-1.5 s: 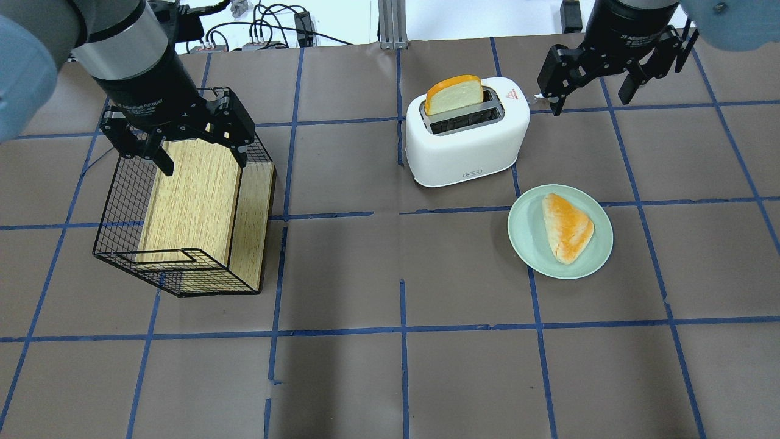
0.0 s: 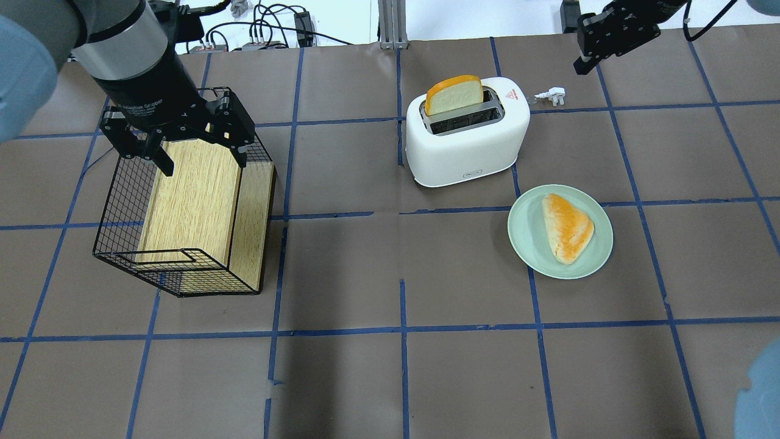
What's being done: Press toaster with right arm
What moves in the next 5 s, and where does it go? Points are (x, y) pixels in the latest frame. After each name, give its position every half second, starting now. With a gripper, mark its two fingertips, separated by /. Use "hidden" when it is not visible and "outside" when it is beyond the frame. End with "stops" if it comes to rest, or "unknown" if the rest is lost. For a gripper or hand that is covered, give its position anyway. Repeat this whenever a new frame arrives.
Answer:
right gripper: (578, 69)/(583, 73) (560, 77)/(564, 80) (544, 82)/(549, 85) (538, 87)/(543, 89) (535, 96)/(540, 98) (533, 102)/(538, 105) (531, 108)/(536, 111) (530, 111)/(535, 113) (534, 100)/(540, 102) (550, 68)/(572, 63) (538, 63)/(593, 45)

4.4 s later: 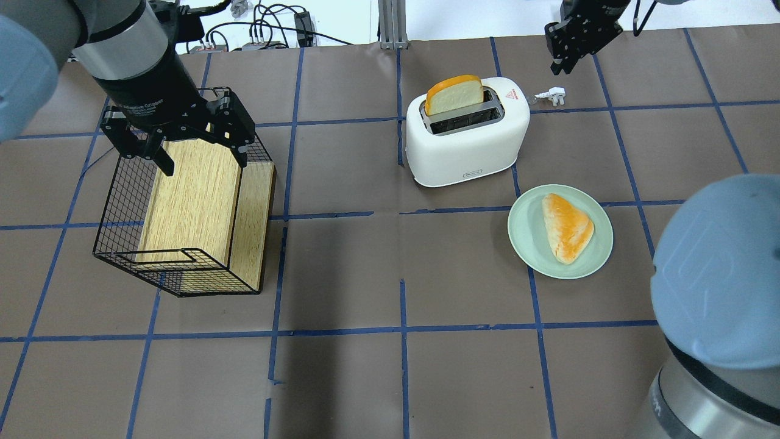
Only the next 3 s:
right gripper: (555, 72)/(565, 72) (539, 59)/(588, 43) (538, 84)/(599, 69) (540, 110)/(606, 97) (544, 123)/(611, 112) (551, 121)/(618, 111) (556, 119)/(623, 110)

